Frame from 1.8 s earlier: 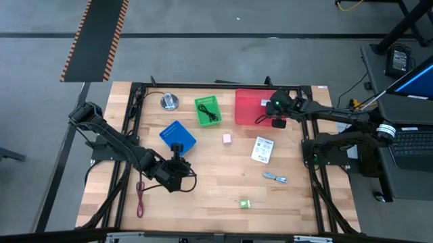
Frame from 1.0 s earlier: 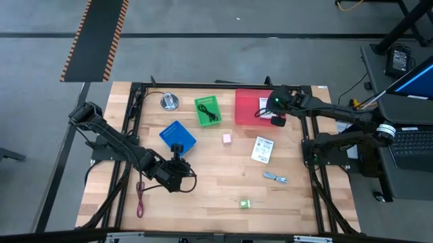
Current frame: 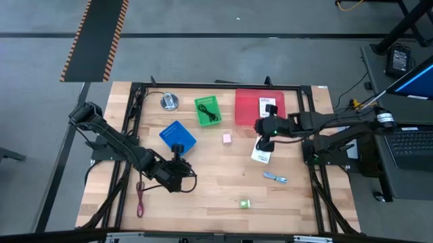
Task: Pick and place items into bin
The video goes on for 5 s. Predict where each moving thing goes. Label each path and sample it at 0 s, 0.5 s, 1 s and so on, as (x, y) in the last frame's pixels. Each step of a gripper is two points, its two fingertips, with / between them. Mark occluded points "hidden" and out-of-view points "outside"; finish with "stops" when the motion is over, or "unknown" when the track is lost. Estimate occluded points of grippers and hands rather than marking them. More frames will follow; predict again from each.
light blue bundled cable: (275, 178) (275, 178) (275, 178) (275, 178) (275, 178) (275, 177) (275, 177) (275, 177) (271, 172) (262, 166) (258, 160)
robot's left gripper: (191, 166)/(191, 166) (196, 171)/(196, 171) (199, 174)/(199, 174) (200, 173)/(200, 173) (200, 174)/(200, 174) (200, 174)/(200, 174) (200, 174)/(200, 174) (200, 174)/(200, 174) (200, 174)/(200, 174) (204, 168)/(204, 169) (213, 153)/(215, 161)
robot's right gripper: (254, 127)/(254, 127) (257, 146)/(257, 146) (269, 165)/(269, 165) (280, 173)/(280, 173) (280, 180)/(281, 175) (280, 182)/(282, 174) (280, 181)/(282, 175) (281, 178)/(281, 178) (275, 172)/(275, 172) (263, 164)/(263, 164) (253, 161)/(253, 161)

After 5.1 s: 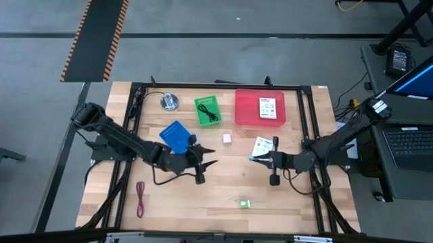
light blue bundled cable: (258, 159) (251, 155) (241, 152) (230, 148) (216, 143) (209, 132) (205, 112) (202, 104) (206, 106) (208, 110) (209, 110)
robot's left gripper: (216, 151)/(218, 160) (225, 147)/(226, 156) (227, 144)/(227, 154) (227, 146)/(227, 153) (223, 144)/(223, 145) (216, 131)/(216, 132) (212, 107)/(212, 107) (205, 97)/(205, 97) (209, 102)/(209, 102) (209, 106)/(209, 107) (209, 104)/(211, 106)
robot's right gripper: (252, 159)/(252, 159) (244, 155)/(244, 155) (228, 149)/(228, 149) (224, 146)/(224, 146) (224, 145)/(224, 145) (226, 142)/(226, 137) (235, 134)/(235, 131) stops

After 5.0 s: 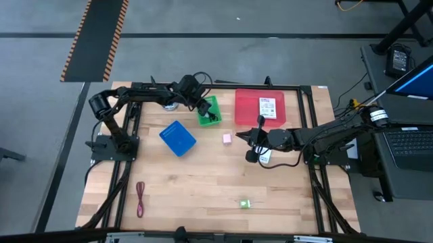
robot's left gripper: (209, 104)/(211, 106) (211, 97)/(213, 100) (206, 110)/(206, 113) (197, 146)/(197, 146) (179, 171)/(179, 171) (158, 200)/(158, 200) (146, 208)/(148, 209) (138, 203)/(145, 207) stops
robot's right gripper: (236, 134)/(236, 134) (236, 134)/(236, 134) (237, 135)/(237, 135) (235, 137)/(235, 137) (234, 148)/(234, 148) (236, 151)/(236, 151) (237, 157)/(237, 157) stops

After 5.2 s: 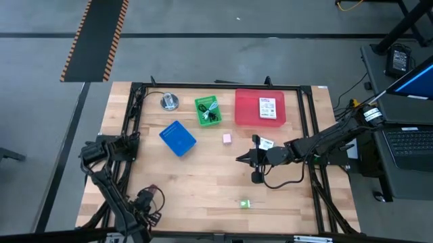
maroon bundled cable: (144, 198) (154, 194) (172, 184) (189, 172) (196, 160) (203, 135) (206, 103) (211, 109) (208, 107) (208, 109) (209, 111)
robot's left gripper: (143, 204)/(144, 204) (151, 199)/(151, 199) (170, 187)/(170, 188) (186, 174)/(186, 176) (194, 162)/(194, 163) (203, 133)/(203, 134) (205, 109)/(205, 110) (210, 116)/(210, 116) (207, 113)/(208, 113) stops
robot's right gripper: (236, 160)/(236, 160) (236, 160)/(236, 160) (236, 160)/(236, 160) (237, 160)/(237, 160) (237, 160)/(237, 160) (236, 158)/(236, 158) (234, 146)/(234, 146) (233, 139)/(233, 139) stops

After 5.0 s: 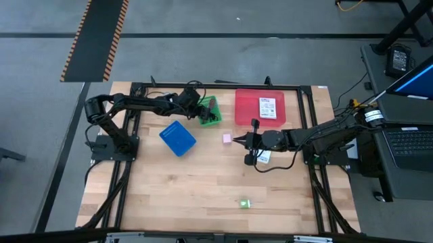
robot's left gripper: (206, 113)/(208, 113) (211, 108)/(211, 109) (211, 123)/(211, 123) (207, 142)/(207, 142) (214, 156)/(214, 157) (222, 162)/(222, 162) (231, 158)/(231, 159) stops
robot's right gripper: (233, 140)/(233, 140) (233, 140)/(233, 140) (233, 140)/(233, 140) (234, 141)/(234, 141) (240, 152)/(240, 152) (258, 150)/(258, 150) (271, 142)/(271, 142) stops

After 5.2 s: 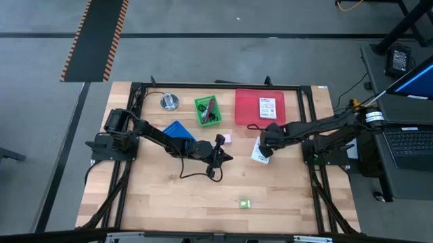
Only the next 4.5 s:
robot's left gripper: (233, 158)/(233, 158) (233, 157)/(233, 157) (234, 156)/(232, 159) (236, 156)/(233, 161) (245, 155)/(241, 159) (245, 157)/(241, 161) (245, 156)/(241, 160) (246, 154)/(241, 158) (249, 154)/(245, 158) (249, 156)/(246, 159)
robot's right gripper: (273, 143)/(273, 143) (272, 144)/(272, 144) (271, 145)/(271, 145) (267, 147)/(267, 147) (267, 147)/(267, 147) (266, 147)/(266, 147) (266, 147)/(266, 147) (264, 148)/(264, 148) stops

